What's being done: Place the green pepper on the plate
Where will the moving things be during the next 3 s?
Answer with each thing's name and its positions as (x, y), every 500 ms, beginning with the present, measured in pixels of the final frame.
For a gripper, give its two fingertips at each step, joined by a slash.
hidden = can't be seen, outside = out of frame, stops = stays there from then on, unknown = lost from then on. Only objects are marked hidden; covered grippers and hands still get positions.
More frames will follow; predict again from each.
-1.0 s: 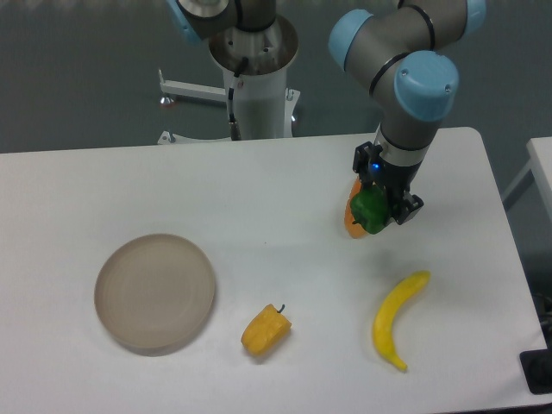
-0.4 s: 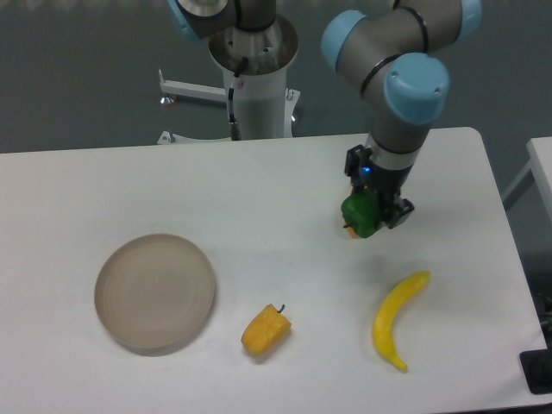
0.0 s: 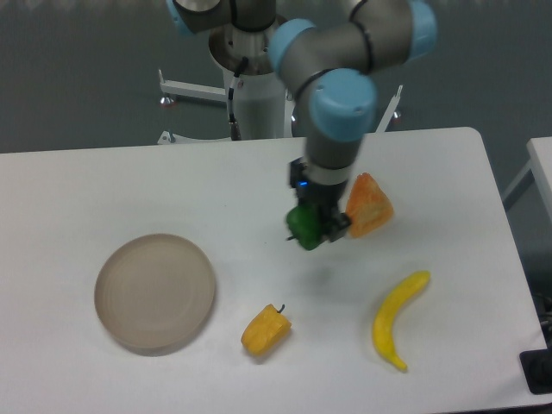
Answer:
green bell pepper: (309, 226) (206, 253) (159, 274) (157, 283) (163, 289) stops
gripper: (315, 230)/(307, 220) (218, 253)/(212, 243) (165, 281)/(158, 270) (159, 293)/(139, 255) (210, 282)/(181, 247) (330, 266)/(292, 236) (382, 238)/(353, 200)

